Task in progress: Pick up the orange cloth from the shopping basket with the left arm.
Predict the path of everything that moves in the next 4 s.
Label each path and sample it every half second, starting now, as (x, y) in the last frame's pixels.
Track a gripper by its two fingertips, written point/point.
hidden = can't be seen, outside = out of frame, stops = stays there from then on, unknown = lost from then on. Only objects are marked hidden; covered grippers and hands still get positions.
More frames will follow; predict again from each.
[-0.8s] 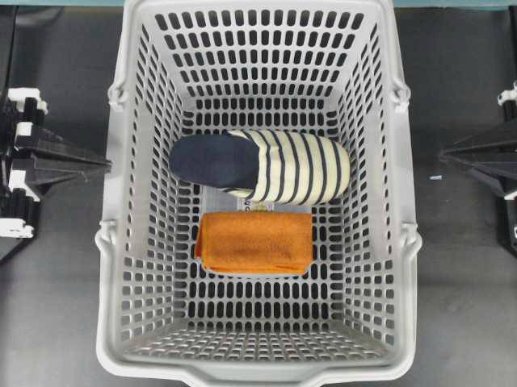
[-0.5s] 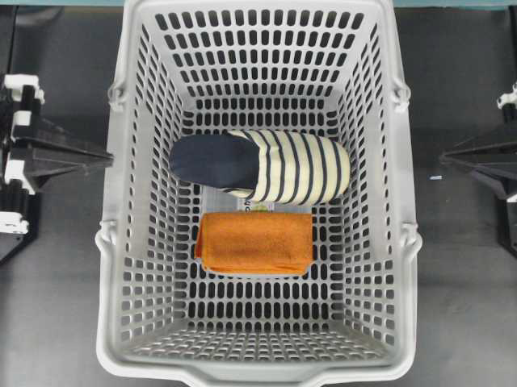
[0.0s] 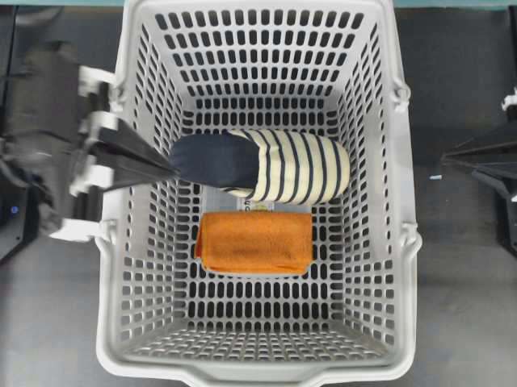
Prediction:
orange cloth: (254, 243) (254, 243) (254, 243) (254, 243) (254, 243) (253, 234) (252, 219) (250, 204) (249, 199)
robot's left gripper: (180, 163)/(180, 170) (245, 199)/(244, 208) (271, 188)/(266, 254) (282, 205)/(281, 265) (266, 211)/(265, 268) (267, 232)/(267, 246) (278, 201)/(278, 218) (275, 183)/(275, 202) (274, 180)/(274, 199)
robot's right gripper: (464, 158)/(463, 146) (472, 157)/(471, 145) (476, 156)/(475, 144) (477, 156)/(476, 144) (476, 154)/(475, 142) (478, 153)/(478, 141) (486, 150)/(485, 138) stops

